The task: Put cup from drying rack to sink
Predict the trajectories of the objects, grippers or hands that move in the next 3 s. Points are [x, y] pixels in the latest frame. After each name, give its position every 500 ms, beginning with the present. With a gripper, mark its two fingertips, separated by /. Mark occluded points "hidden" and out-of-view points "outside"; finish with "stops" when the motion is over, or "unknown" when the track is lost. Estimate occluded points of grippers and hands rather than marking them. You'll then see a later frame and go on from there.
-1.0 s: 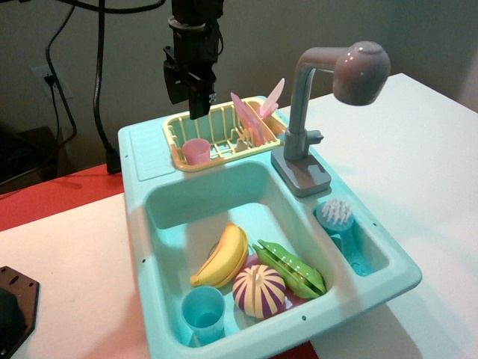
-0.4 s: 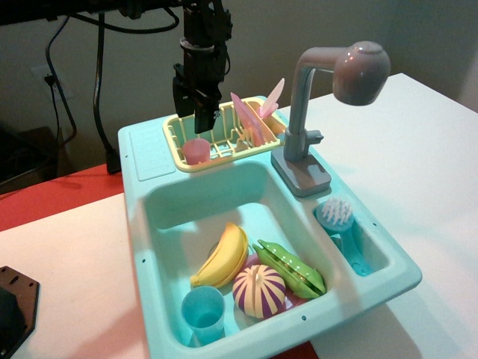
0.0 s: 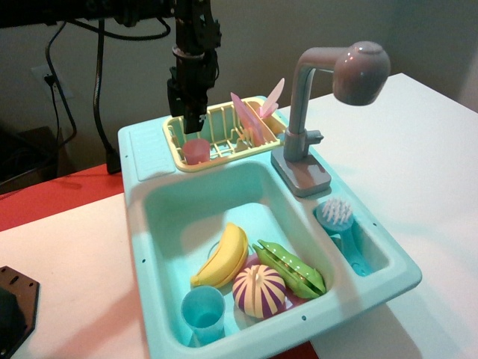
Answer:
pink plastic cup: [196, 153] [194, 150] [196, 150] [204, 139] [212, 128] [228, 156] [216, 212]
black robot gripper: [190, 133]/[176, 116] [193, 146]/[179, 131] [196, 152]/[184, 144] [203, 136]/[193, 129] [210, 120]/[201, 113] [224, 148]/[216, 139] [213, 209]/[205, 197]

